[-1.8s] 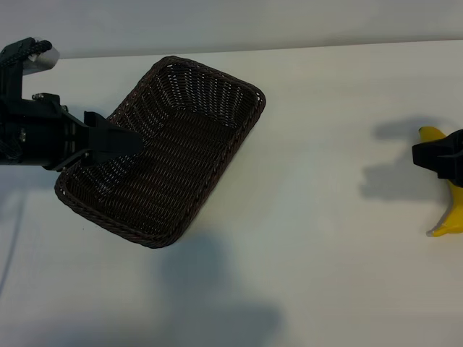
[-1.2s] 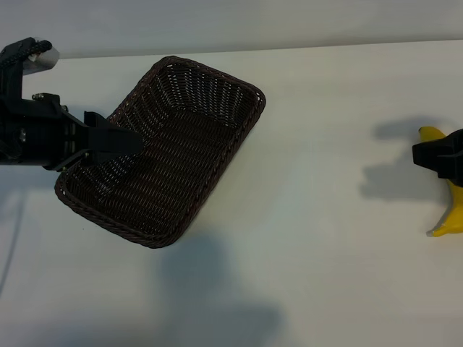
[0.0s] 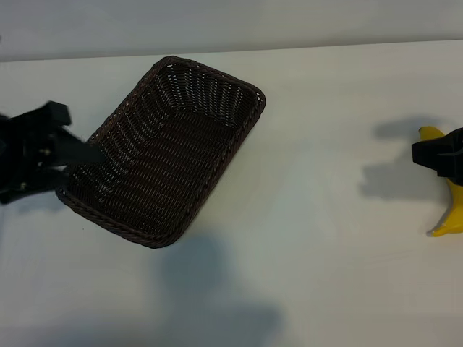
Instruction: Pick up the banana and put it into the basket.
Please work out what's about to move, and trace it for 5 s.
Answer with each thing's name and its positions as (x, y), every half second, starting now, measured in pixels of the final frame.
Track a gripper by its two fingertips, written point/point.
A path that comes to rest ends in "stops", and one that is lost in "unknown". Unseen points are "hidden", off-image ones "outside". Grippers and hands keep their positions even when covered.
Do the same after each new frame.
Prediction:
dark brown wicker basket: (161, 152) (161, 152) (161, 152) (161, 152) (161, 152) (161, 152) (163, 153) (163, 151) (181, 127) (205, 124) (233, 127)
robot's left gripper: (63, 175)/(92, 155) (38, 212)/(63, 177) (40, 249)/(63, 212) (70, 242)/(92, 207) (97, 237)/(118, 205) (103, 235)/(121, 207) (111, 226)/(117, 217) (111, 224)/(116, 215) (115, 202)/(121, 194) (114, 167)/(122, 160) (132, 146)/(141, 143)

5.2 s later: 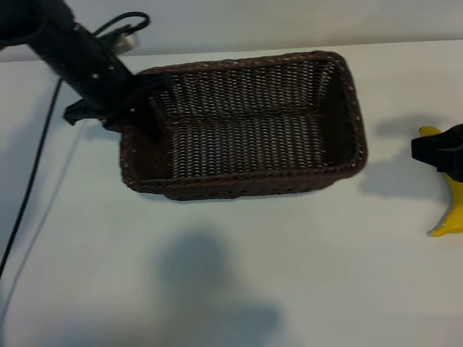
dark brown wicker basket: (244, 126) (265, 146) (268, 156) stops
robot's left gripper: (150, 138)/(158, 136) (176, 151)/(184, 149) (183, 161)/(191, 159) (182, 161)/(197, 158) (170, 162)/(199, 158) (150, 138)/(181, 135) (65, 99)/(101, 97) outside/(33, 90) outside/(4, 78) outside outside

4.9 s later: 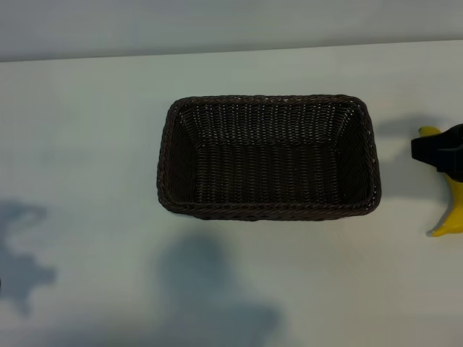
yellow banana: (451, 181) (451, 181) (451, 181) (451, 181) (451, 181) (451, 179) (453, 170) (457, 147) (461, 124) (434, 113) (352, 123)
robot's right gripper: (418, 150)/(448, 144) (418, 150)/(448, 144) (419, 149)/(448, 143) (413, 142)/(442, 139) (417, 131)/(446, 132) (453, 163)/outside (445, 187)/outside (450, 187)/outside outside (449, 115)/outside (349, 124)/(372, 111)

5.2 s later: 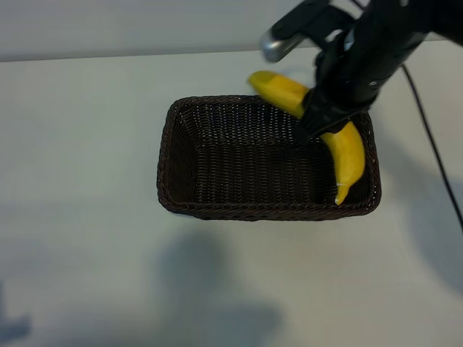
yellow banana: (320, 127) (295, 137) (279, 149) (276, 149) (274, 145) (269, 141) stops
robot's right gripper: (316, 129)/(335, 111) (296, 132)/(297, 104) (279, 152)/(280, 127) (274, 155)/(275, 130) (274, 165)/(277, 129) (269, 153)/(279, 119) (296, 103)/(317, 73) (386, 76)/(421, 71) (462, 105)/outside outside outside

